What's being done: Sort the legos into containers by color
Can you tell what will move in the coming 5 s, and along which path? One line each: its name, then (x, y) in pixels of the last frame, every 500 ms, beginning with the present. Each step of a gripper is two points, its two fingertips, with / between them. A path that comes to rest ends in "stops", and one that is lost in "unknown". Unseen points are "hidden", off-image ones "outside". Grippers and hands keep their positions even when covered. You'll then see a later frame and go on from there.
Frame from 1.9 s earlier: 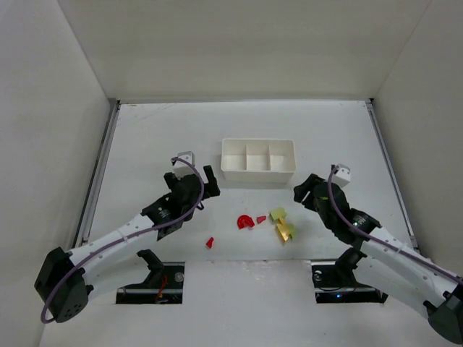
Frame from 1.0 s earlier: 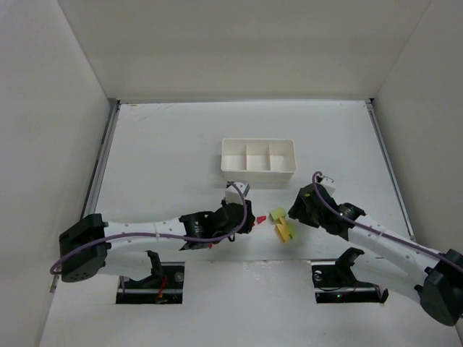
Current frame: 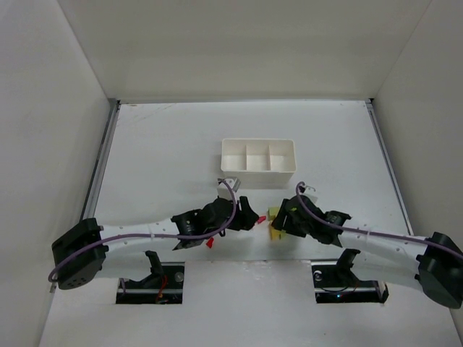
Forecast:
yellow lego brick: (273, 231) (273, 230) (273, 229) (273, 229) (273, 228) (273, 225) (274, 217) (271, 218) (269, 216) (268, 214) (270, 212)
long yellow lego plate: (277, 224) (277, 222) (277, 222) (277, 223) (277, 222) (278, 218) (279, 211) (276, 211) (273, 209) (274, 208) (278, 206)
rounded green lego piece: (282, 231) (282, 230) (282, 229) (282, 229) (282, 228) (283, 225) (284, 218) (281, 218) (279, 216) (279, 214) (282, 213)
square green lego brick: (273, 213) (272, 211) (272, 211) hidden hidden hidden (273, 200) (269, 200) (267, 198) (268, 197) (272, 196)
robot's left gripper: (246, 214)/(258, 216) (246, 215)/(258, 217) (242, 213)/(253, 215) (246, 227)/(256, 231) (245, 229)/(257, 233) (247, 233)/(263, 239) (255, 216)/(271, 218) (262, 214)/(274, 214) (267, 211)/(274, 211) (267, 211)/(273, 211) (268, 207)/(274, 207)
robot's right gripper: (273, 223)/(286, 227) (275, 210)/(291, 214) (268, 204)/(286, 207) (267, 207)/(283, 208) (269, 209)/(283, 210) (269, 204)/(283, 205) (270, 195)/(283, 197) (266, 195)/(279, 197) (264, 191)/(276, 193) (265, 190)/(277, 193) (271, 190)/(284, 193)

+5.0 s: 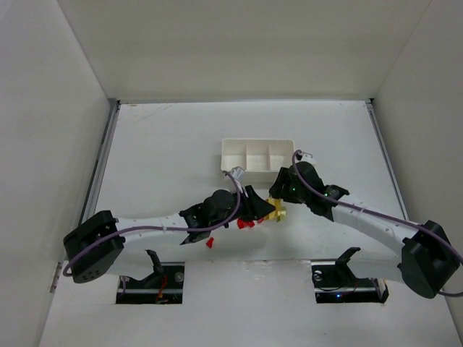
yellow lego brick: (271, 212) (246, 168) (235, 155) (232, 163) stops
long yellow lego plate: (278, 206) (283, 202) (285, 201) (284, 200) (279, 194) (274, 193) (270, 197) stops
rounded green lego piece: (282, 213) (288, 210) (290, 210) (289, 209) (284, 202) (279, 201) (275, 205) stops
square green lego brick: (272, 196) (278, 191) (281, 189) (280, 189) (274, 182) (269, 181) (265, 186) stops
robot's left gripper: (268, 207)/(274, 207) (240, 178)/(246, 177) (231, 148)/(240, 147) (225, 155)/(239, 154) (246, 182)/(258, 183) (262, 203)/(275, 204) (266, 195)/(276, 195) (267, 196)/(277, 195) (259, 197)/(272, 198) (263, 197)/(274, 198) (267, 196)/(273, 196)
robot's right gripper: (271, 190)/(284, 193) (279, 186)/(291, 189) (280, 185)/(292, 188) (279, 186)/(292, 188) (275, 184)/(288, 186) (267, 177)/(280, 179) (263, 180)/(275, 183) stops

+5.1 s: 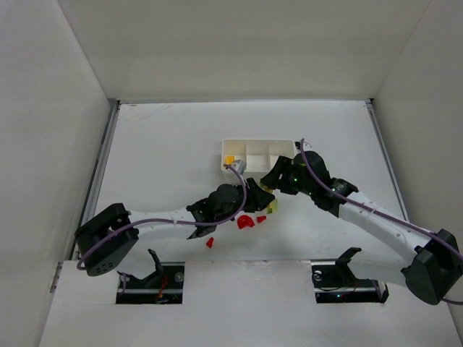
long yellow lego plate: (268, 197) (266, 194) (258, 186) (254, 181) (255, 181) (255, 181) (250, 179) (251, 181) (251, 181) (248, 170) (246, 158)
small green lego piece: hidden (268, 182) (262, 173) (258, 169) (260, 170) (260, 170) (271, 165) (277, 156) (283, 156) (285, 169) hidden
rounded green lego piece: (273, 205) (270, 204) (262, 196) (258, 191) (258, 192) (256, 192) (250, 190) (252, 192) (252, 192) (250, 180) (249, 169)
square green lego brick: (263, 186) (261, 181) (254, 173) (250, 168) (251, 168) (252, 167) (249, 165) (251, 166) (251, 167) (247, 156) (243, 146)
robot's left gripper: (267, 196)/(273, 196) (265, 194)/(271, 194) (251, 177)/(254, 175) (253, 180)/(253, 178) (256, 184)/(256, 181) (256, 184)/(256, 182) (249, 180)/(249, 178) (249, 182)/(251, 181) (248, 182)/(252, 181) (246, 171)/(249, 169) (245, 157)/(247, 153)
robot's right gripper: (262, 181)/(273, 183) (264, 173)/(280, 178) (266, 170)/(275, 175) (261, 162)/(265, 166) (259, 164)/(262, 167) (259, 165)/(261, 167) (271, 158)/(273, 161) (278, 149)/(283, 153) (282, 147)/(292, 152) (268, 160)/(281, 162) (251, 178)/(257, 179)

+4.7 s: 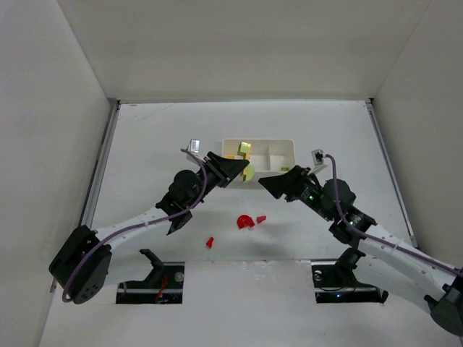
long yellow lego plate: (246, 162) (246, 156) (247, 156) (249, 159) (246, 159) (248, 169) (252, 178) (254, 174) (254, 165) (256, 162) (258, 164)
rounded green lego piece: (249, 172) (249, 166) (251, 167) (252, 170) (260, 166) (273, 157) (281, 155) (279, 163) (276, 168) stops
square green lego brick: (244, 148) (243, 144) (244, 145) (246, 147) (242, 147) (244, 158) (249, 166) (250, 162) (250, 155) stops
robot's left gripper: (244, 163)/(247, 161) (245, 155)/(245, 151) (248, 160)/(248, 156) (249, 163)/(250, 159) (247, 161)/(247, 158) (245, 168)/(247, 164) (250, 181)/(253, 180) (252, 179)/(256, 177) (253, 167)/(254, 164) (256, 165)/(255, 162) (258, 168)/(258, 165)
robot's right gripper: (260, 178)/(269, 178) (250, 176)/(255, 176) (249, 173)/(253, 174) (251, 171)/(253, 171) (261, 166)/(262, 166) (272, 157)/(275, 159) (277, 147)/(284, 149) (279, 149)/(295, 152) (267, 169)/(276, 170) (256, 176)/(261, 177) (257, 178)/(260, 178)

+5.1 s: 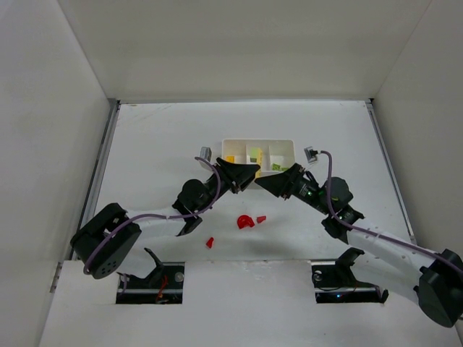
long yellow lego plate: (258, 164) (260, 166) (260, 166) (262, 166) (266, 166) (266, 168) (265, 170) (268, 169) (273, 163) (288, 158) (299, 155)
square green lego brick: (254, 155) (256, 157) (256, 157) (258, 157) (262, 156) (261, 159) (260, 160) (260, 160) (254, 158) (267, 152) (280, 162)
robot's left gripper: (259, 169)/(259, 166) (261, 171)/(261, 168) (260, 172)/(260, 168) (259, 177)/(261, 169) (252, 174)/(257, 169) (255, 167)/(260, 163) (258, 163)/(261, 160) (259, 163)/(262, 160) (252, 158)/(253, 156) (265, 151)/(270, 149) (278, 164)/(285, 163)
robot's right gripper: (256, 179)/(259, 179) (255, 179)/(257, 179) (255, 179)/(257, 180) (257, 179)/(258, 180) (262, 178)/(263, 179) (262, 181)/(263, 182) (262, 183)/(263, 184) (265, 183)/(266, 184) (275, 176)/(275, 177) (288, 171)/(290, 172) (296, 168)/(299, 170)

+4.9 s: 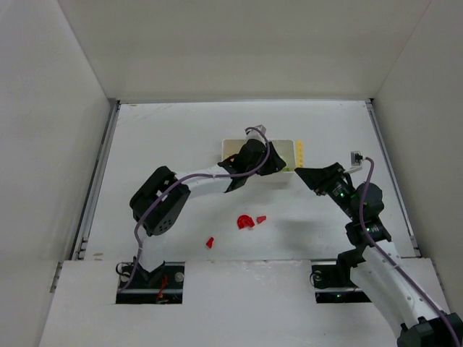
long yellow lego plate: (299, 155) (298, 155) (264, 147) (239, 144) (236, 150) (240, 160) stops
robot's left gripper: (277, 165)/(284, 163) (266, 159)/(281, 156) (211, 140)/(224, 135) (188, 186)/(199, 180) (196, 211)/(209, 209) (201, 224)/(213, 225) (203, 238)/(215, 242) (205, 241)/(211, 243) (219, 195)/(224, 195) (251, 146)/(256, 146) (254, 149)/(264, 149)
robot's right gripper: (296, 168)/(299, 169) (295, 168)/(298, 169) (263, 162)/(267, 164) (236, 151)/(242, 154) (232, 154)/(241, 157) (236, 153)/(245, 156) (252, 183)/(263, 183) (260, 203)/(272, 202) (264, 205)/(277, 205) (267, 205)/(279, 205) (267, 210)/(281, 210)

